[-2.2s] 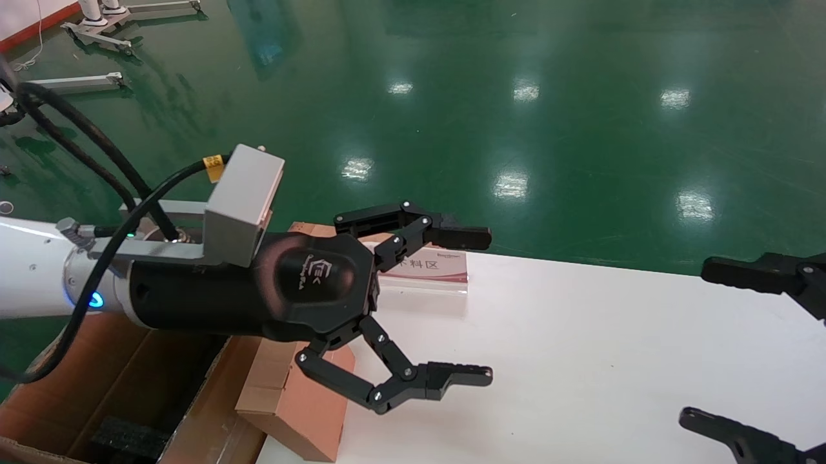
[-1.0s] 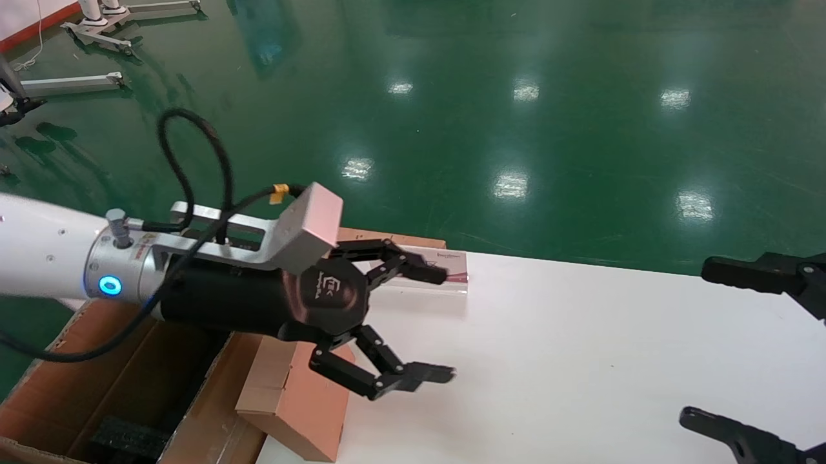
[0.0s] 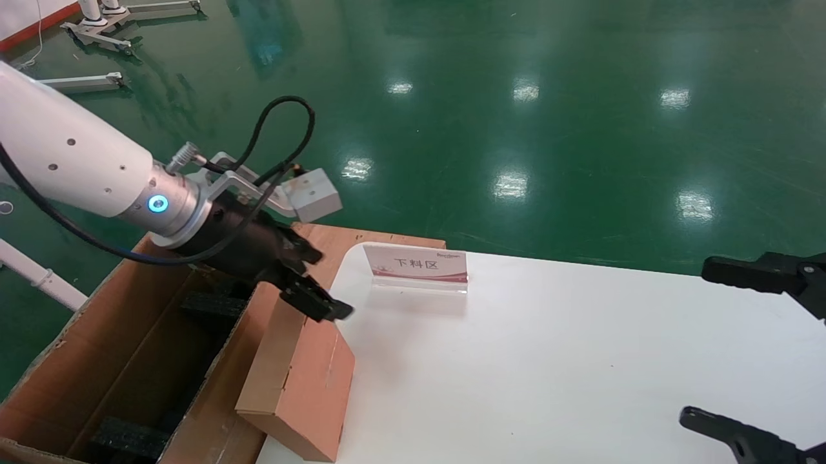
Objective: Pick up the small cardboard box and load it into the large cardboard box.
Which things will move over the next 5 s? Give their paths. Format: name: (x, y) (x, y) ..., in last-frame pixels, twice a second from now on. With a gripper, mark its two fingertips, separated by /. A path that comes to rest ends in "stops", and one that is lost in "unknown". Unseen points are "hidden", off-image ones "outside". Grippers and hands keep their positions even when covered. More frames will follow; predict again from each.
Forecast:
small cardboard box: (299, 378) (299, 378) (299, 378) (299, 378) (299, 378) (299, 378) (297, 377) (288, 372) (293, 348) (303, 316) (295, 211)
robot's left gripper: (358, 299)/(339, 252) (333, 280)/(307, 239) (327, 306)/(296, 268) (324, 336)/(291, 300) (317, 349)/(285, 314) (317, 354)/(286, 319) (317, 353)/(287, 320) (315, 350)/(292, 325) (310, 343)/(300, 332) (324, 311)/(318, 304) (312, 189)/(307, 184)
robot's right gripper: outside/(820, 312) outside/(820, 312) outside/(820, 312) outside/(820, 312) outside/(820, 313) outside/(821, 312) outside/(818, 314) (794, 446)/(797, 326) (774, 402)/(777, 350) (770, 380)/(771, 368) (770, 378)/(771, 370)

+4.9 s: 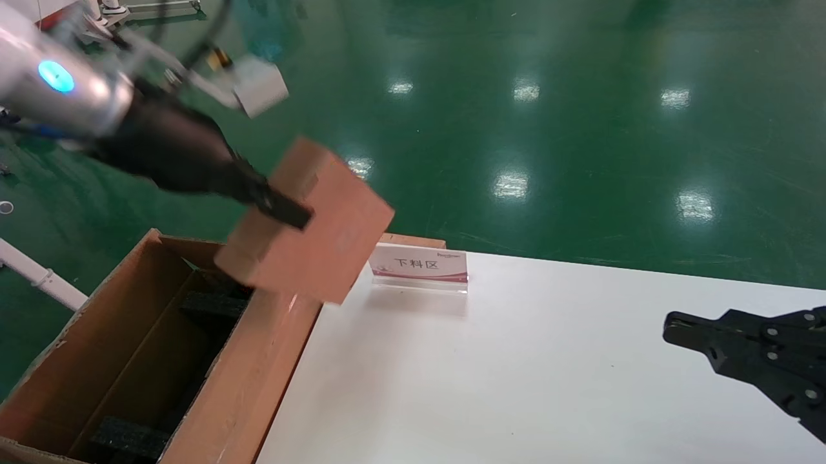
small cardboard box: (306, 224) (228, 126) (128, 188) (120, 237) (112, 286) (106, 327) (104, 335) (101, 337) (105, 343) (107, 347) (114, 353)
robot's left gripper: (318, 207)/(313, 201) (233, 108)/(229, 104) (146, 159)/(141, 155) (110, 261)/(105, 258) (108, 291)/(104, 289) (121, 296)/(117, 294) (115, 303)/(111, 301) (105, 304)/(101, 301) (108, 309)/(104, 307) (111, 314)/(107, 312) (116, 322)/(112, 320)
robot's right gripper: (770, 378)/(771, 370) (770, 378)/(771, 370) (771, 384)/(772, 364) (778, 414)/(781, 342) (804, 460)/(806, 320) outside/(820, 313) stops

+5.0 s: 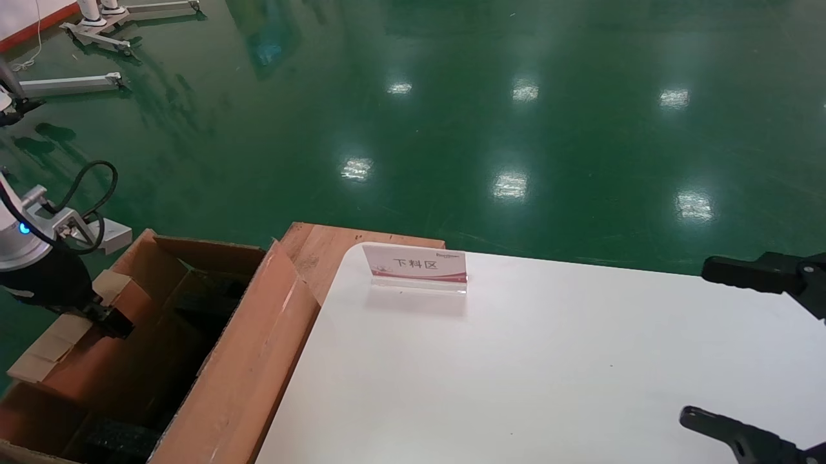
small cardboard box: (114, 353) (139, 364) (163, 375) (188, 385) stops
robot's left gripper: (116, 322)/(112, 320) (119, 325)/(114, 323) (121, 327)/(108, 321) (132, 326)/(103, 311) (211, 262)/(182, 238) (287, 211)/(265, 180) (332, 229)/(315, 192) (417, 272)/(405, 222) (479, 311)/(471, 239) (498, 339)/(493, 239) (473, 351)/(469, 231)

